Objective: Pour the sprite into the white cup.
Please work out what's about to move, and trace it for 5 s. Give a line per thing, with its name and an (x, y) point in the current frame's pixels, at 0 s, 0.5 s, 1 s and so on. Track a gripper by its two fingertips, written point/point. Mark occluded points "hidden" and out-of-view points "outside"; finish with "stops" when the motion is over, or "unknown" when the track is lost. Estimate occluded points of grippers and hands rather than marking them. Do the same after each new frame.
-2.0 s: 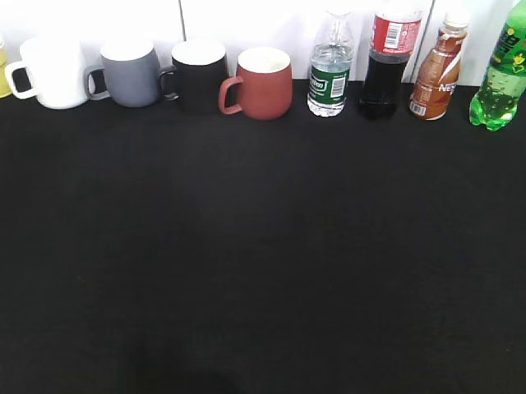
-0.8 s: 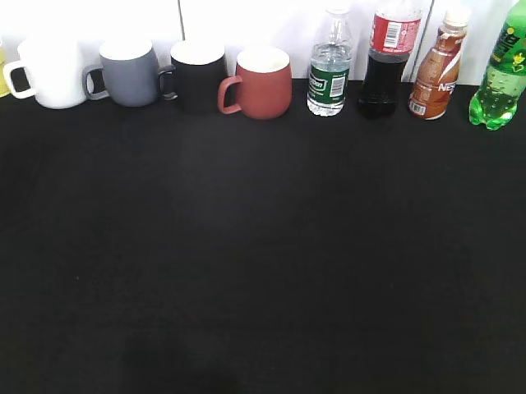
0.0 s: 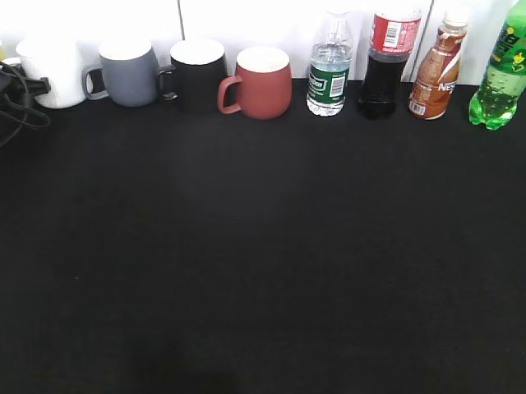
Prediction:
white mug: (50, 72) (43, 83) (35, 72) (114, 95) (119, 100) (135, 111) (164, 129) (187, 180) (189, 190) (189, 192) (192, 194)
green Sprite bottle: (506, 67) (506, 67) (506, 67) (506, 67) (506, 67) (485, 56) (436, 29) (321, 67) (312, 80) stops
robot's left gripper: (12, 72)/(22, 71) (0, 76)/(5, 75) outside (66, 55)/(71, 57) (74, 57)/(79, 59) (77, 58)/(83, 60) (129, 79)/(134, 82) (156, 126)/(160, 129) (161, 136)/(165, 139) (163, 138)/(167, 141) (165, 137)/(169, 140)
robot's right gripper: outside outside outside (523, 100)/outside (484, 78)/outside (494, 74)/(521, 78) (400, 52)/(433, 31) (349, 85)/(363, 46) (346, 68)/(351, 27) (348, 64)/(351, 24) (349, 61)/(351, 21)

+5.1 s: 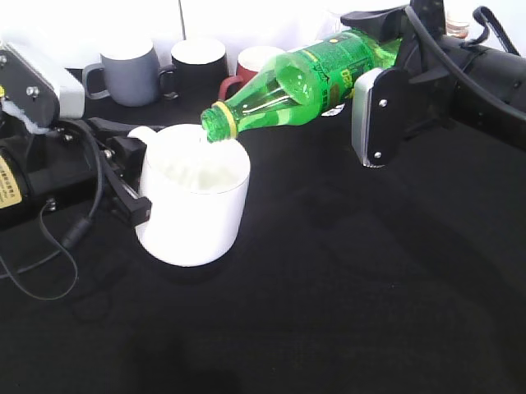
white mug: (192, 195) (190, 186) (78, 89) (28, 76) (51, 69) (56, 70) stops
green Sprite bottle: (314, 80) (308, 57) (381, 23) (386, 20) (393, 16) (393, 16) hidden (506, 67) stops
robot's left gripper: (165, 137)/(169, 140) (162, 132)/(166, 135) (5, 41)/(10, 42) outside (14, 56)/(18, 56) outside/(16, 72) (12, 53)/(36, 54) (59, 55)/(82, 59) (59, 55)/(83, 59) (67, 100)/(90, 104) outside
robot's right gripper: (349, 61)/(351, 21) (346, 62)/(355, 21) (338, 35)/(369, 22) (341, 33)/(373, 21) (350, 27)/(382, 18) (350, 26)/(382, 18) (524, 18)/outside (490, 77)/(516, 81) (480, 91)/(521, 96) (503, 107)/outside outside

